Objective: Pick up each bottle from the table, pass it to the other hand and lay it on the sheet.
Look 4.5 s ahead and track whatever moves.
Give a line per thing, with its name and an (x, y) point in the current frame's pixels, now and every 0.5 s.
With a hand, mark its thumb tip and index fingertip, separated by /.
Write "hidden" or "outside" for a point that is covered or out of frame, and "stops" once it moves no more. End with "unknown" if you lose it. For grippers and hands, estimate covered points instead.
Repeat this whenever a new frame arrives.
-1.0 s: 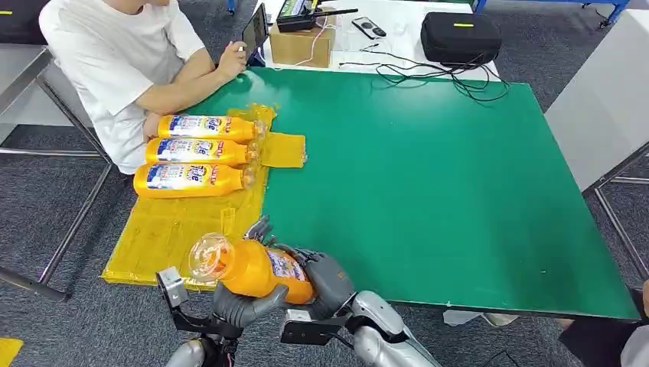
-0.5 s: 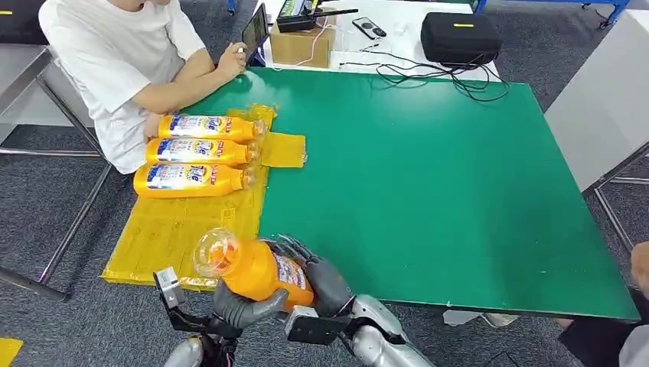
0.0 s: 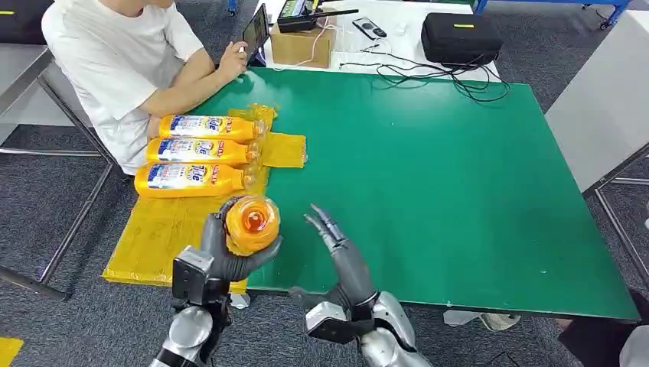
orange Tide bottle: (251, 227) (246, 189) (233, 214) (233, 209) (237, 210) (241, 212) stops
left robot hand: (280, 238)/(233, 200) (246, 206)/(253, 164) (246, 222)/(253, 193) (251, 217)/(257, 184) (261, 210)/(248, 165) (272, 202)/(236, 144) (279, 196)/(222, 130) (268, 193)/(206, 148) (263, 191)/(204, 147) (275, 199)/(218, 153)
right robot hand: (292, 291)/(307, 215) (390, 265)/(399, 168) (372, 289)/(357, 199) (380, 279)/(366, 198) (382, 279)/(369, 197) (383, 281)/(370, 196) (381, 284)/(373, 197) (362, 262)/(405, 190) (318, 242)/(377, 186) (314, 244)/(369, 187)
operator's left hand: outside (531, 321)/(504, 325) (517, 323)/(486, 327) (580, 316)/(538, 319) (609, 317)/(570, 318) (629, 320)/(596, 319) (643, 317)/(610, 319) (601, 312)/(564, 299) (578, 292)/(542, 283) (575, 280)/(542, 271)
operator's right hand: outside outside outside outside outside outside (645, 213)/(629, 223) (629, 242)/(598, 246) (609, 241)/(578, 243) (597, 233)/(571, 232)

